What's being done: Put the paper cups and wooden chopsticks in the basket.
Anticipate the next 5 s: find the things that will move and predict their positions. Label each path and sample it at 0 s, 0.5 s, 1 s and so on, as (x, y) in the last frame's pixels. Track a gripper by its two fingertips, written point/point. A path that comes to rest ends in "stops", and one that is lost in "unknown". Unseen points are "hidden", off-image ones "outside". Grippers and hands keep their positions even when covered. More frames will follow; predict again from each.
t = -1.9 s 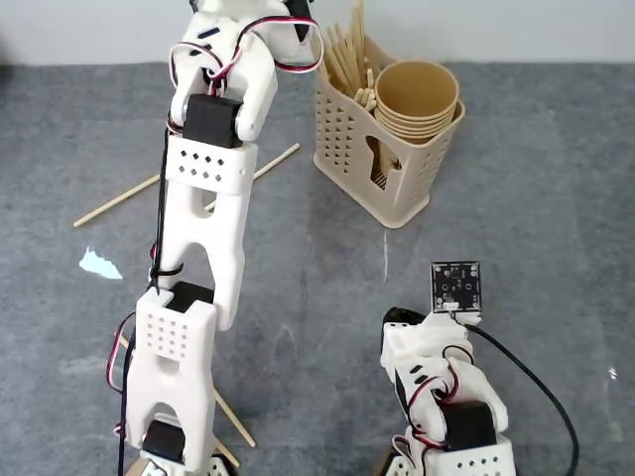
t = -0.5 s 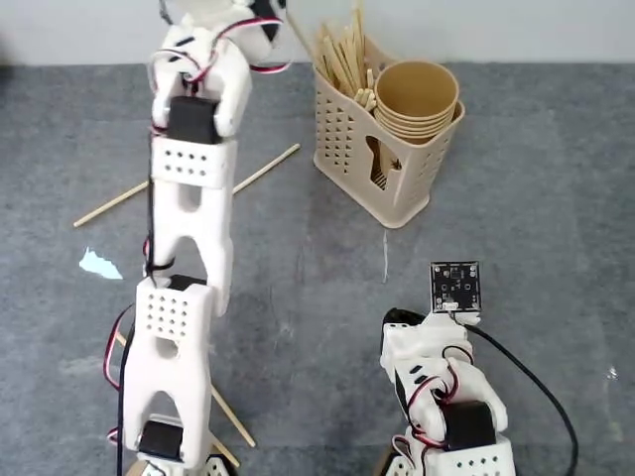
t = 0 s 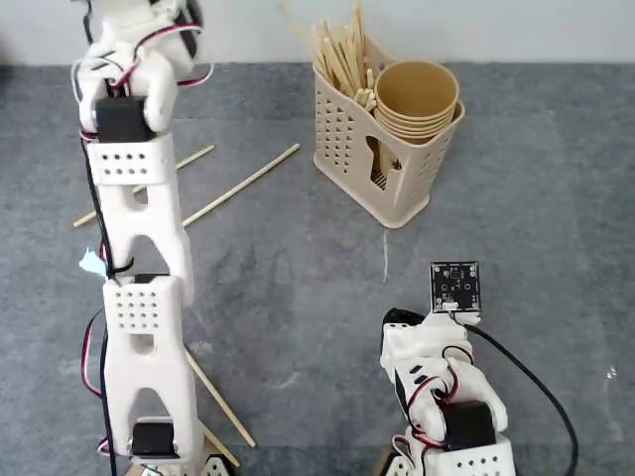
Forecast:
wooden chopstick: (144, 186) (144, 186) (145, 187) (145, 188) (145, 189) (150, 195) (159, 206) (159, 206) (169, 216) (183, 229) (183, 230)
left gripper: outside (147, 142)/(167, 152) (164, 161)/(187, 181) (182, 171)/(205, 195) (172, 174)/(192, 195) (163, 179)/(182, 199) (179, 183)/(199, 205) (172, 180)/(191, 201) (184, 186)/(202, 204) (204, 195)/(221, 209) (204, 195)/(220, 209)

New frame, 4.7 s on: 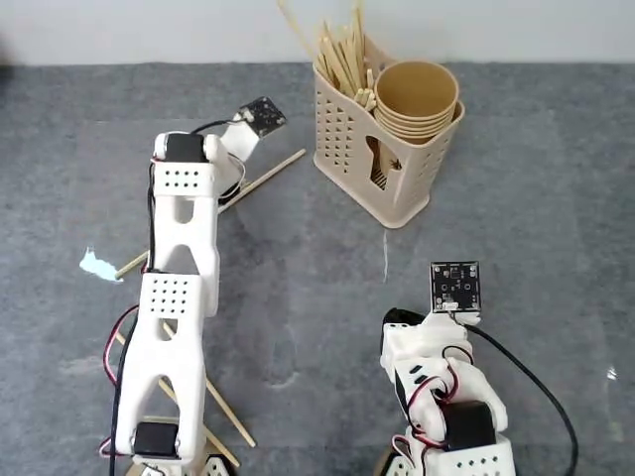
wooden chopstick: (183, 230) (183, 231) (187, 235) (194, 246) stops
wooden chopstick: (238, 197) (239, 197) (243, 202) (252, 214) (256, 219) (256, 220) (256, 220) (253, 222) (247, 226) (241, 229) (231, 193)
left gripper: (204, 192)/(221, 206) (203, 196)/(220, 211) (208, 201)/(225, 216) (222, 208)/(239, 222) (230, 211)/(249, 227) (234, 211)/(256, 232) (238, 210)/(264, 236) (238, 214)/(260, 237) (235, 221)/(249, 236) (232, 227)/(238, 235) (217, 194)/(223, 203)

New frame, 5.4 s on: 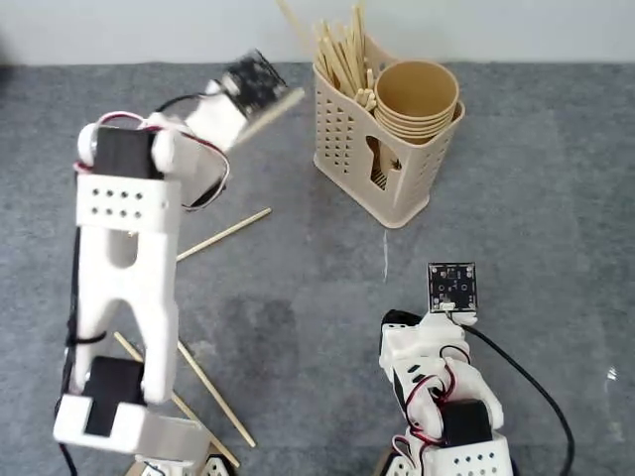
wooden chopstick: (215, 164) (210, 75) (293, 56) (323, 54) (333, 60) (342, 98) (347, 121) stops
left gripper: (201, 169)/(209, 176) (206, 79)/(217, 81) (285, 6)/(299, 5) (319, 8)/(332, 6) (329, 25)/(342, 23) (319, 30)/(340, 32) (257, 40)/(283, 43) (197, 113)/(223, 121) (195, 188)/(221, 203) (217, 228)/(243, 251) (223, 225)/(246, 248)

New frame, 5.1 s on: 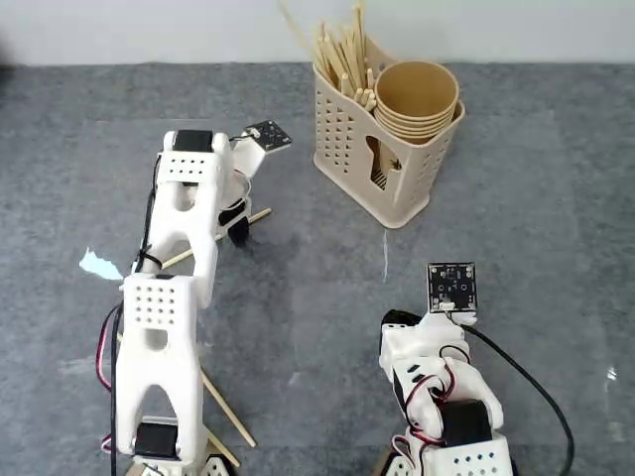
wooden chopstick: (310, 46) (310, 46) (310, 46) (310, 46) (310, 46) (310, 46) (312, 50) (319, 53) stops
wooden chopstick: (195, 249) (196, 250) hidden hidden (225, 61) (270, 41) (317, 36) (332, 67) (337, 76) (342, 84) (342, 84)
left gripper: (222, 223)/(244, 246) (234, 221)/(242, 231) (214, 181)/(223, 188) (195, 140)/(204, 146) (197, 51)/(208, 52) (237, 1)/(250, 0) (278, 0)/(292, 0) (239, 37)/(264, 34) (184, 98)/(214, 92) (129, 159)/(164, 149) (95, 250)/(142, 233)

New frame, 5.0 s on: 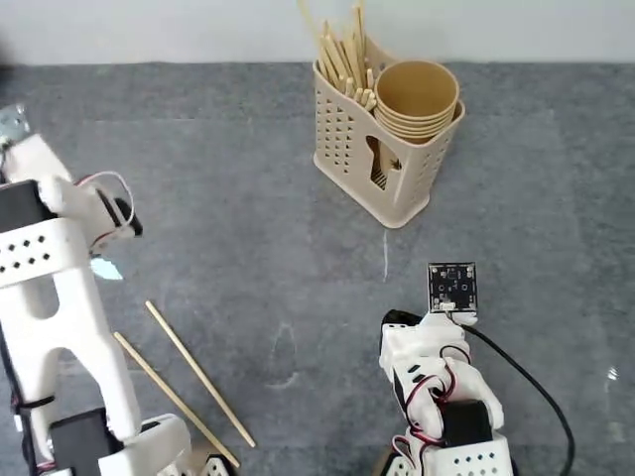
wooden chopstick: (200, 374) (200, 374) (200, 374) (200, 374) (200, 374) (200, 374) (185, 385) (180, 373) (178, 360) stops
wooden chopstick: (177, 400) (177, 400) (177, 400) (177, 400) (183, 394) (189, 392) (186, 396) (180, 383) (179, 373) stops
left gripper: (95, 250)/(142, 233) (111, 324)/(177, 295) (128, 361)/(194, 330) (137, 370)/(200, 340) (142, 351)/(203, 321) (148, 343)/(196, 319) (155, 350)/(169, 343) (150, 341)/(164, 335) (161, 307)/(173, 301) (137, 308)/(155, 301) (139, 327)/(183, 311)

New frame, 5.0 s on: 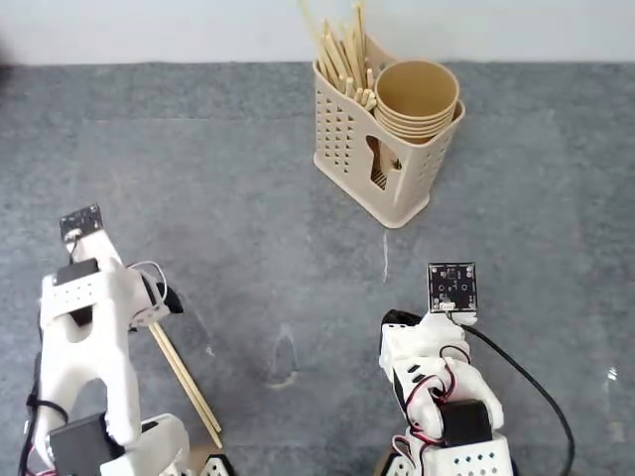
wooden chopstick: (178, 357) (178, 357) (175, 352) (202, 328) (212, 325) (229, 318) (238, 314) stops
wooden chopstick: (179, 370) (179, 370) (177, 370) (202, 345) (203, 343) (202, 345) (195, 351) (196, 300) (239, 154) (293, 32) (310, 28)
left gripper: (139, 327)/(183, 311) (150, 334)/(165, 328) (150, 316)/(164, 310) (169, 286)/(185, 280) (168, 290)/(190, 284) (169, 291)/(196, 287) (171, 293)/(189, 290) (170, 238)/(181, 234) (209, 93)/(220, 87) (246, 0)/(258, 0) (258, 0)/(271, 0)

